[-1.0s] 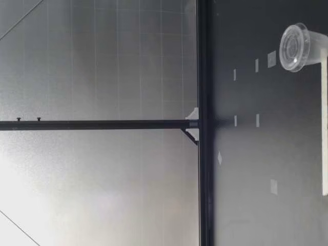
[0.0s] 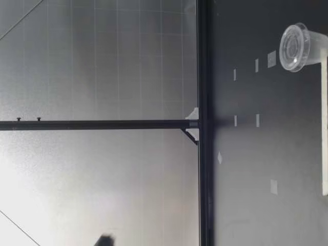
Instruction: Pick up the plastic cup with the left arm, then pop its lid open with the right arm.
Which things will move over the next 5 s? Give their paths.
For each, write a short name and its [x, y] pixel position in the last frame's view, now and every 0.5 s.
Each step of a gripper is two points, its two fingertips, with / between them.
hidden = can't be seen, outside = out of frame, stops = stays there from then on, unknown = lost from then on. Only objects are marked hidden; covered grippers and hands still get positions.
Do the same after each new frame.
clear plastic cup: [304, 48] [304, 48] [304, 48] [304, 48] [304, 48] [304, 48] [303, 64] [294, 61] [284, 58] [145, 78] [125, 84]
clear plastic lid: [294, 47] [294, 47] [294, 47] [294, 47] [294, 47] [294, 47] [300, 53] [290, 49] [281, 46] [135, 70] [114, 77]
left gripper: [111, 237]/[104, 235] [204, 178]/[190, 175] [278, 131]/[257, 131] [307, 93]/[280, 98] [321, 69]/[292, 78] [323, 54]/[291, 68] [326, 50]/[290, 68] [316, 55]/[288, 66] [306, 60]/[287, 65] [166, 70]/[160, 74] [144, 74]/[142, 79]
right gripper: outside [217, 3]/[213, 2] [237, 12]/[231, 15] [261, 23]/[255, 27] [276, 31]/[270, 34] [288, 33]/[282, 36] [294, 32]/[288, 34] [288, 28]/[282, 30] [281, 24]/[275, 26] [128, 16]/[127, 17] [103, 42]/[129, 49]

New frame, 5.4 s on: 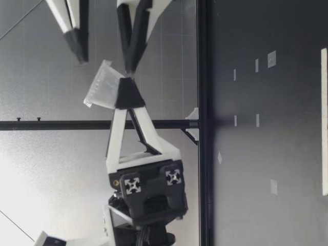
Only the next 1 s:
clear plastic cup: [109, 88] [118, 90] [126, 90]
clear plastic lid: [97, 84] [108, 135] [114, 153]
left gripper: [127, 78]/[128, 83] [136, 75]/[136, 80] [144, 73]/[142, 79]
right gripper: [84, 63]/[130, 75] [29, 45]/[46, 50] [40, 31]/[46, 31]

